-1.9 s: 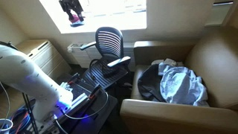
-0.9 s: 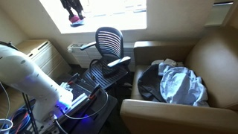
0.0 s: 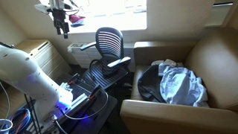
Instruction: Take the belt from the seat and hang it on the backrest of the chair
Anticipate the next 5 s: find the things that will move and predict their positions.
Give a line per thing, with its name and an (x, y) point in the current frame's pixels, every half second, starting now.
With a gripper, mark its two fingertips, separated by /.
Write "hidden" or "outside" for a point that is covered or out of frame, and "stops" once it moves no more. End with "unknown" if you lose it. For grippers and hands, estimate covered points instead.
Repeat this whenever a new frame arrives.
black robot gripper: (59, 34)/(66, 38) (67, 36)/(72, 39) (75, 52)/(80, 53) (78, 56)/(83, 57) (81, 59)/(86, 58) (84, 62)/(89, 61) (86, 63)/(91, 61) (87, 62)/(92, 60) (89, 63)/(92, 61) (90, 64)/(93, 61) (91, 65)/(93, 62)

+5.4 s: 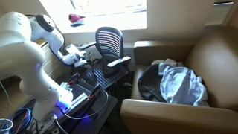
dark leather belt: (102, 70) (103, 69) (103, 69) (103, 69) (103, 69) (104, 69) (104, 68) (106, 60) (107, 51) (108, 41) (109, 30)
black robot gripper: (92, 64)/(93, 63) (93, 64)/(94, 63) (93, 64)/(94, 63) (94, 64)/(95, 63) (93, 64)/(95, 63) (96, 62)/(97, 61) (98, 60)/(99, 60) (100, 47)/(101, 46) (102, 35)/(103, 34) (103, 23)/(104, 22) (104, 13)/(105, 12)

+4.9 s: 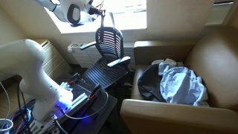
dark leather belt: (108, 32) (116, 15) (121, 11) (121, 9) (119, 7) (112, 7) (118, 5) (131, 6) (119, 13) (111, 13) (106, 14)

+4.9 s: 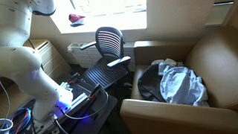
dark leather belt: (107, 14) (104, 15) (101, 17) (101, 20) (99, 23) (95, 27) (99, 29) (101, 31) (97, 34) (95, 38) (93, 42)
black robot gripper: outside outside outside (89, 4)/(90, 4) (87, 9)/(89, 10) (81, 17)/(83, 17) (88, 18)/(90, 19) (91, 22)/(93, 22) (82, 28)/(83, 29) (79, 34)/(80, 34) (77, 42)/(79, 43)

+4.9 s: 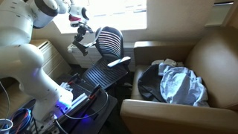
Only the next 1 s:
dark leather belt: (93, 42) (95, 43) (105, 50)
black robot gripper: (76, 41)/(77, 42) (79, 42)/(82, 43) (86, 35)/(88, 33)

